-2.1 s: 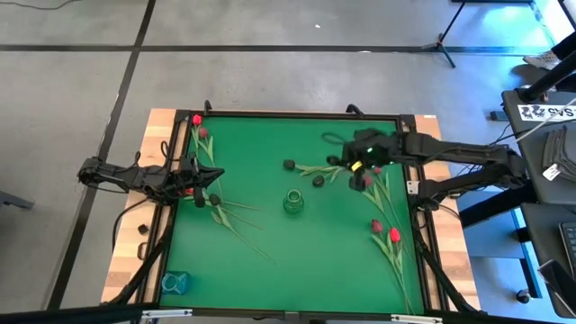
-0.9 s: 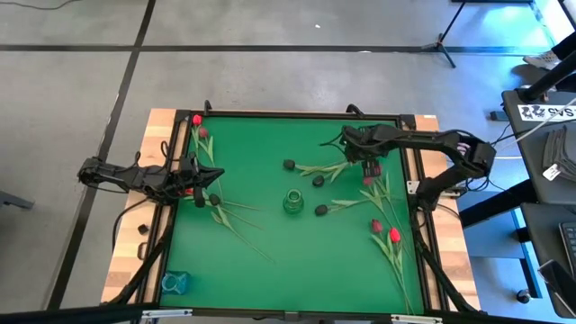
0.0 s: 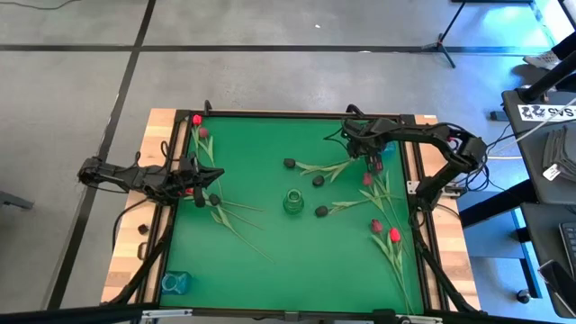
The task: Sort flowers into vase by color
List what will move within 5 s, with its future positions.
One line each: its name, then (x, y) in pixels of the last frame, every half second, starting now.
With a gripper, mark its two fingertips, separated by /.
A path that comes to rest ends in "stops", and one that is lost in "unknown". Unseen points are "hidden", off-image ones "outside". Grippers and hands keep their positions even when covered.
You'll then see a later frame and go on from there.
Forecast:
black tulip: (343, 167) (344, 167) (343, 166) (330, 147) (317, 129) (322, 103) (349, 94) (364, 103) (364, 105) (359, 116) (367, 117)
blue glass vase: (384, 147) (385, 147) (387, 145) (374, 142) (361, 138) (358, 123) (366, 121) (375, 131) stops
robot's right gripper: (371, 156)/(370, 145) (370, 155)/(369, 147) (375, 155)/(373, 144) (372, 152)/(372, 144) (354, 147)/(356, 140) (348, 117)/(352, 111) (368, 112)/(374, 110) (374, 126)/(380, 124) (373, 129)/(383, 126) stops

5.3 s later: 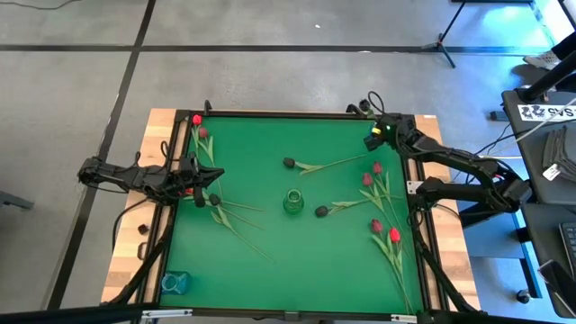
black tulip: (319, 165) (319, 165) (319, 165) (319, 165) (319, 165) (319, 165) (319, 165) (319, 165) (320, 165) (321, 148) (380, 112)
robot's right gripper: (376, 129)/(386, 124) (377, 130)/(390, 123) (381, 135)/(395, 125) (381, 159)/(393, 147) (366, 189)/(371, 177) (322, 182)/(327, 172) (302, 172)/(307, 162) (299, 169)/(304, 160) (303, 166)/(303, 166) (304, 143)/(304, 142) (368, 99)/(368, 99)

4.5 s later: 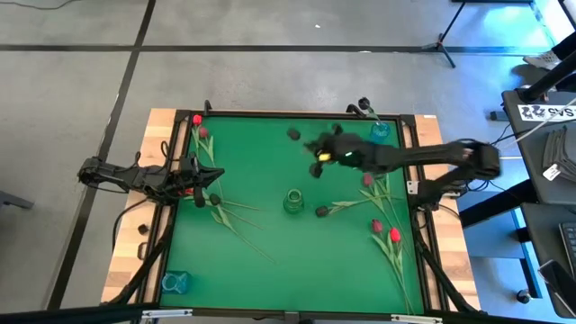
black tulip: (321, 148) (380, 112) (390, 101) (397, 92) (392, 94) (388, 96) stops
robot's right gripper: (304, 143)/(304, 142) (368, 99)/(368, 99) (395, 86)/(395, 86) (404, 74)/(404, 74) (394, 77)/(394, 77) (386, 82)/(392, 83) (390, 89)/(399, 91) (385, 99)/(394, 99) (344, 174)/(348, 166) (343, 211)/(344, 202) (337, 209)/(338, 200)

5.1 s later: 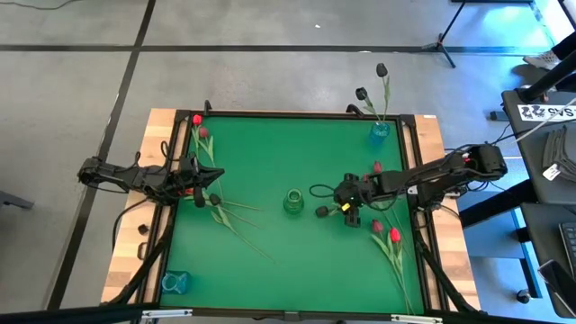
black tulip: (349, 204) (348, 203) (373, 150) (404, 104) (405, 89) (399, 87) (396, 89) (397, 93) stops
robot's right gripper: (337, 210)/(337, 202) (335, 208)/(335, 208) (360, 136)/(360, 136) (403, 90)/(403, 90) (412, 70)/(413, 70) (403, 71)/(403, 71) (398, 71)/(398, 71) (401, 82)/(402, 82) (391, 89)/(399, 91) (390, 99)/(400, 99) (371, 121)/(378, 117)

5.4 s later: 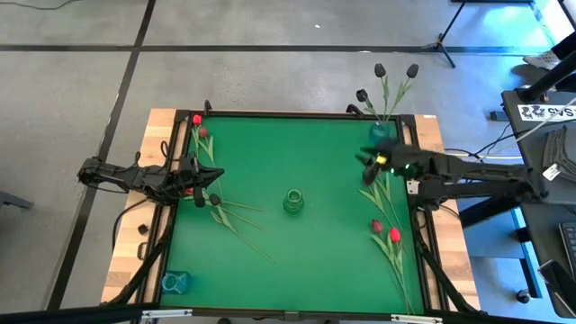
black tulip: (235, 228) (235, 228) (235, 228) (235, 228) (235, 228) (235, 228) (235, 228) (236, 228) (242, 230) (251, 231) (257, 234)
robot's left gripper: (224, 171)/(224, 171) (224, 171)/(224, 171) (224, 171)/(224, 171) (218, 165)/(218, 165) (234, 189)/(234, 190) (228, 238)/(228, 238) (225, 223)/(225, 223) (218, 213)/(220, 214) (223, 210)/(229, 211) (245, 215)/(246, 216) (254, 219)/(254, 219)
robot's right gripper: (355, 156)/(360, 150) (347, 198)/(350, 191) (337, 199)/(340, 192) (334, 199)/(337, 192) (333, 195)/(337, 187) (333, 201)/(336, 193) (333, 199)/(336, 190) (334, 199)/(336, 190) (334, 199)/(336, 190) (330, 201)/(332, 192) (324, 225)/(324, 215)

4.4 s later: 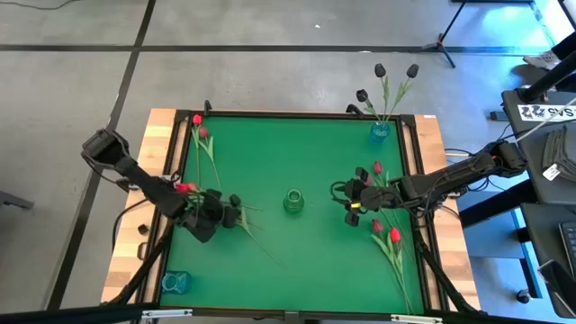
black tulip: (250, 230) (256, 234) (259, 236) (259, 236) (259, 236) (259, 236) (253, 234) (259, 218) (284, 201) (296, 205) (296, 204)
robot's left gripper: (239, 212)/(242, 213) (254, 218)/(254, 218) (239, 205)/(240, 206) (238, 201)/(238, 201) (237, 197)/(238, 197) (237, 194)/(238, 195) (238, 193)/(238, 194) (231, 192)/(231, 193) (247, 209)/(247, 212) (278, 201)/(278, 208) (290, 203)/(289, 212)
robot's right gripper: (332, 199)/(335, 190) (326, 219)/(327, 209) (302, 241)/(303, 231) (281, 246)/(285, 237) (258, 249)/(264, 233) (256, 244)/(261, 234) (260, 239)/(260, 238) (265, 227)/(265, 227) (290, 212)/(290, 212) (298, 215)/(298, 215) (298, 209)/(298, 209)

